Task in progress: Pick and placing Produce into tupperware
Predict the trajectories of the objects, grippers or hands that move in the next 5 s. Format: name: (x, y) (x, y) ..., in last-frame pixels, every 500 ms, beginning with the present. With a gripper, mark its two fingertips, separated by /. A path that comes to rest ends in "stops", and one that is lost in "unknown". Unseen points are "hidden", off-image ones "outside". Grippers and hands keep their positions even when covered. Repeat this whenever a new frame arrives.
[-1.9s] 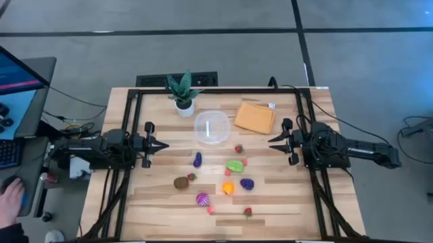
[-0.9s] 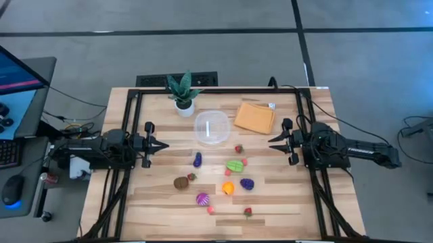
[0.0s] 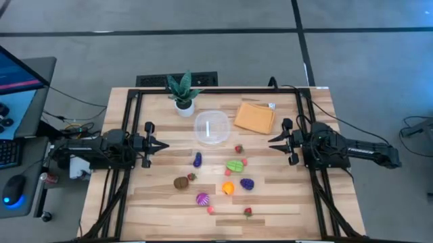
robot's left gripper: (170, 146)/(170, 146) (169, 145)/(169, 145) (170, 146)/(170, 146) (170, 145)/(170, 145) (172, 144)/(172, 144) (171, 138)/(171, 139) (170, 129)/(173, 137) (176, 141)/(177, 149) (187, 142)/(188, 149) (195, 150)/(199, 155) (195, 148)/(200, 155)
robot's right gripper: (269, 147)/(268, 141) (269, 146)/(268, 140) (269, 144)/(268, 139) (269, 146)/(268, 141) (273, 149)/(272, 143) (272, 149)/(270, 143) (271, 150)/(270, 144) (267, 142)/(267, 137) (268, 138)/(269, 133) (269, 146)/(268, 141) (269, 148)/(268, 141)

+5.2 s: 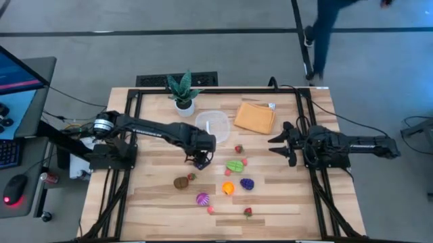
robot's left gripper: (193, 148)/(199, 156) (192, 146)/(201, 155) (192, 152)/(201, 159) (192, 154)/(201, 161) (194, 155)/(203, 162) (195, 158)/(203, 166) (195, 158)/(203, 165) (196, 159)/(201, 163) (198, 158)/(202, 162) (200, 158)/(204, 163) (202, 142)/(206, 147)

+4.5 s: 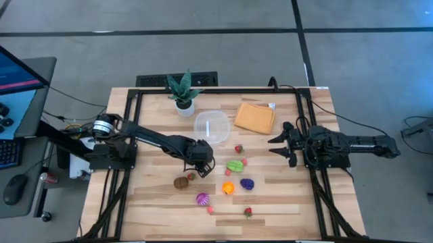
robot's left gripper: (200, 158)/(204, 163) (202, 142)/(206, 147) (204, 122)/(207, 127) (208, 119)/(210, 124) (208, 120)/(210, 125) (208, 118)/(210, 124) (207, 119)/(210, 127) (200, 136)/(201, 146) (186, 155)/(187, 165) (180, 169)/(182, 180) (179, 172)/(180, 182)

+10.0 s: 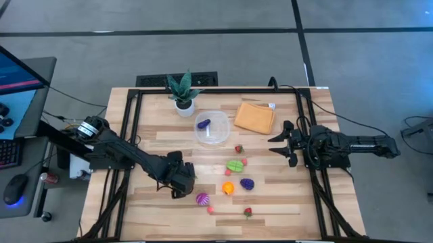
brown toy kiwi: hidden hidden hidden (217, 114) (217, 120) (217, 123) (219, 126) stops
robot's left gripper: (184, 169)/(185, 179) (197, 144)/(198, 155) (211, 121)/(212, 130) (215, 110)/(217, 119) (216, 118)/(218, 126) (215, 118)/(217, 126) (216, 117)/(218, 128) (216, 117)/(218, 128) (212, 114)/(214, 125) (195, 132)/(196, 145) (184, 145)/(186, 158)

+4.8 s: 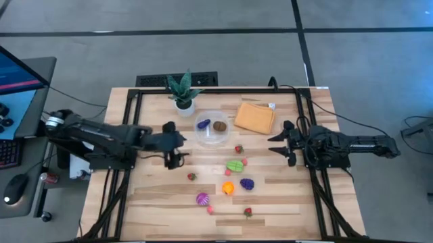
robot's left gripper: (186, 140)/(188, 153) (182, 150)/(184, 164) (179, 155)/(181, 168) stops
robot's right gripper: (269, 148)/(268, 140) (262, 147)/(263, 139) (251, 146)/(252, 139) (243, 146)/(244, 137) (241, 149)/(242, 140) (239, 151)/(240, 142) (238, 155)/(239, 146) stops

